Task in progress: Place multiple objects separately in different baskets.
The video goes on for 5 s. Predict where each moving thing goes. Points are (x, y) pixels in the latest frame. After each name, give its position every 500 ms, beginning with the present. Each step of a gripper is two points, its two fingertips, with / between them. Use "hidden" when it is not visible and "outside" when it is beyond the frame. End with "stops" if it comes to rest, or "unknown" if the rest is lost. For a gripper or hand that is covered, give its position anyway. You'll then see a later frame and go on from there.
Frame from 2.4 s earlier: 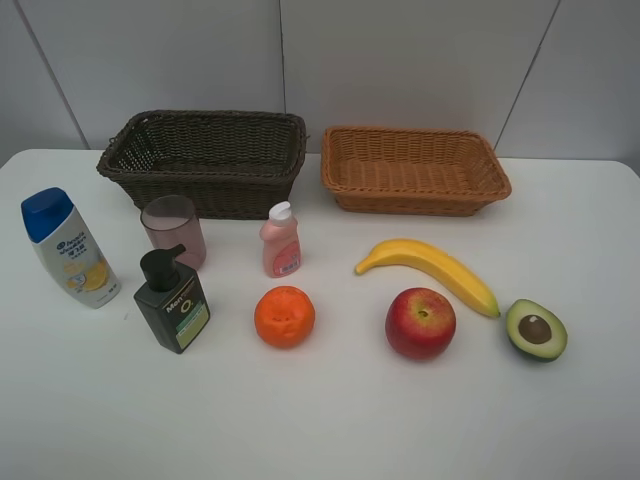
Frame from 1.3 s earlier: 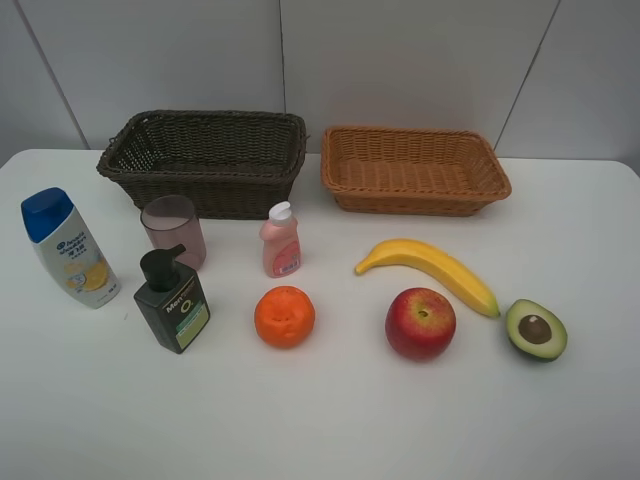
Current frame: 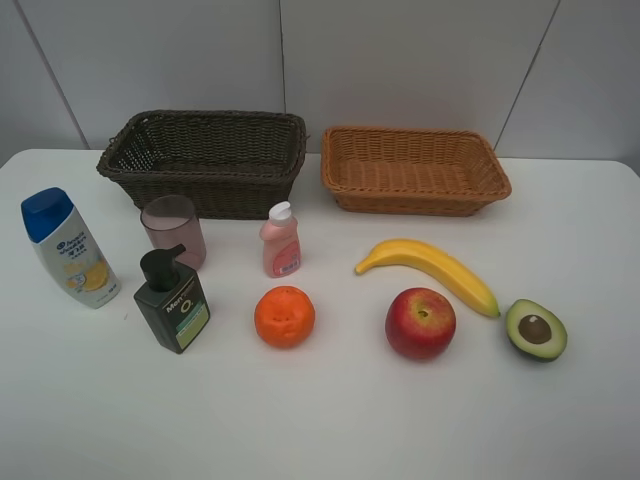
halved avocado: (536, 330) (536, 330) (536, 330) (536, 330) (536, 330) (537, 330) (539, 329) (541, 329) (546, 305) (552, 267) (554, 224)
black robot gripper: outside outside (572, 275)/(627, 277) (549, 297)/(615, 299) (526, 319)/(604, 321) (520, 328)/(594, 330) (521, 332)/(586, 332) (522, 335)/(577, 334) (526, 312)/(578, 309) (532, 275)/(584, 268) (534, 233)/(587, 223)

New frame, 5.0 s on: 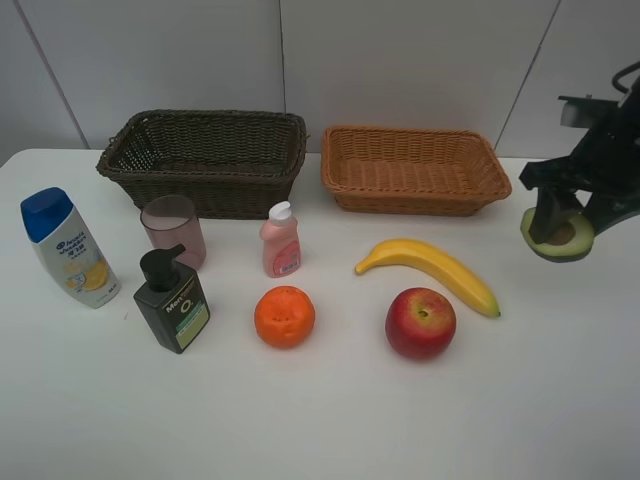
halved avocado: (557, 232) (521, 142) (478, 97) (447, 132) (447, 144) (463, 174) (460, 173) stops
black robot gripper: (537, 241)/(590, 231) (502, 154)/(545, 145) (462, 111)/(492, 105) (430, 143)/(458, 142) (426, 150)/(453, 150) (420, 153)/(444, 156) (422, 153)/(447, 154) (425, 162)/(457, 155) (428, 207)/(464, 193) (427, 247)/(463, 234) (424, 258)/(457, 247)

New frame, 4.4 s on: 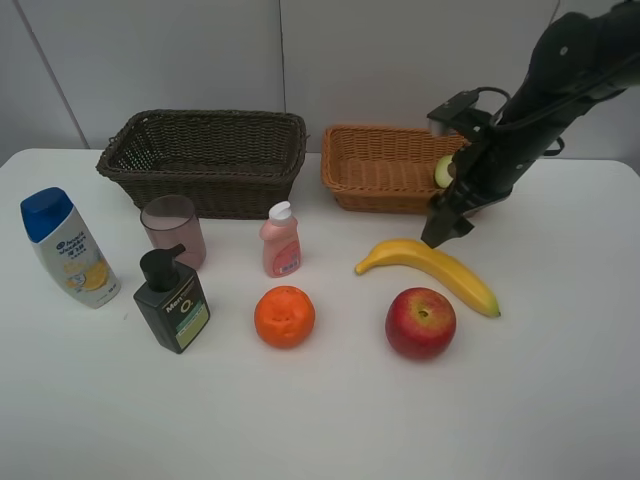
yellow banana: (434, 267) (434, 267) (434, 267) (434, 267) (435, 267) (441, 263) (443, 264) (456, 252) (470, 212) (448, 159) (428, 115)
black robot gripper: (427, 246)/(464, 233) (424, 256)/(458, 245) (421, 267)/(454, 255) (418, 277)/(449, 265) (418, 281)/(449, 269) (431, 272)/(456, 259) (432, 274)/(458, 260) (443, 262)/(471, 246) (458, 225)/(489, 205) (438, 171)/(462, 160) (421, 129)/(435, 123)

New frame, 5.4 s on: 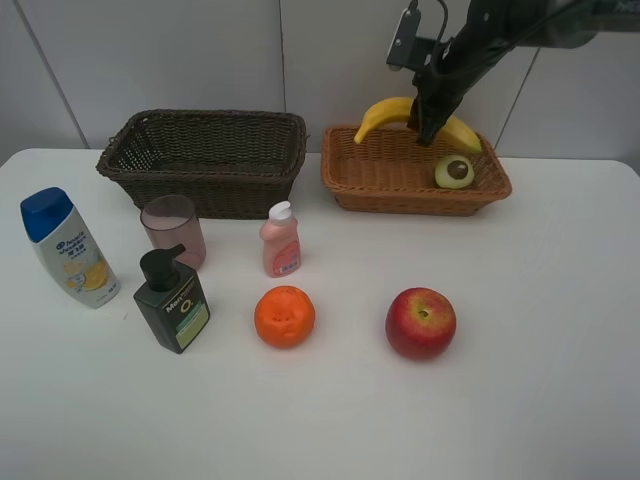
yellow banana: (421, 120) (416, 132) (412, 144) (409, 157) (409, 164) stops
black robot gripper: (422, 145)/(417, 127) (417, 147)/(421, 135) (411, 149)/(426, 143) (406, 152)/(429, 151) (404, 154)/(428, 153) (405, 156)/(430, 155) (410, 158)/(437, 151) (417, 172)/(449, 159) (420, 220)/(460, 205) (413, 286)/(461, 270) (409, 324)/(456, 312)

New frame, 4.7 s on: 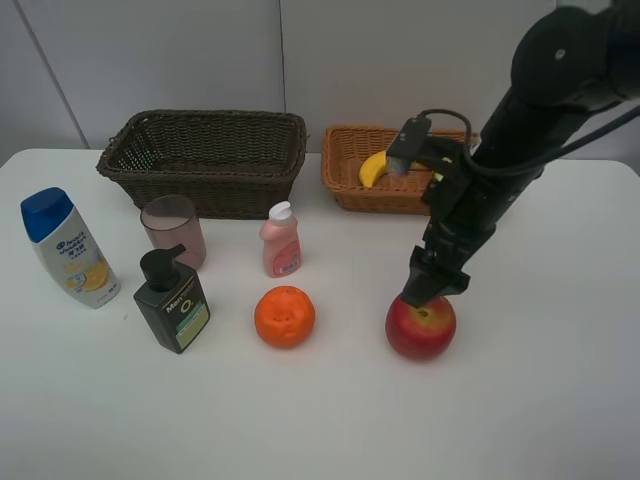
red apple: (420, 324) (420, 324) (420, 324) (420, 324) (420, 324) (421, 322) (421, 322) (419, 312) (410, 255) (400, 199) (401, 136)
black robot gripper: (409, 305)/(458, 290) (409, 335)/(455, 325) (406, 350)/(451, 345) (404, 349)/(449, 346) (403, 348)/(448, 346) (405, 344)/(449, 341) (405, 344)/(449, 341) (404, 334)/(448, 329) (396, 277)/(441, 265) (387, 220)/(433, 202) (387, 157)/(426, 147)

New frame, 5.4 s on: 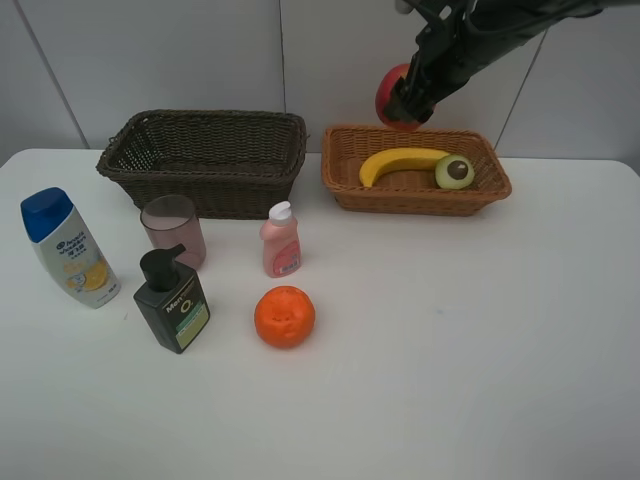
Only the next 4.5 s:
yellow banana: (409, 163) (409, 163) (409, 163) (409, 163) (406, 163) (397, 163) (389, 163) stops
red apple: (404, 98) (395, 135) (399, 142) (398, 143) (397, 149) (398, 161) (399, 173) stops
black robot gripper: (390, 118)/(420, 117) (379, 155)/(407, 154) (383, 165)/(409, 163) (381, 165)/(408, 163) (379, 164)/(407, 164) (377, 163)/(404, 165) (375, 161)/(402, 167) (379, 153)/(407, 156) (379, 150)/(410, 148) (362, 172)/(399, 159)

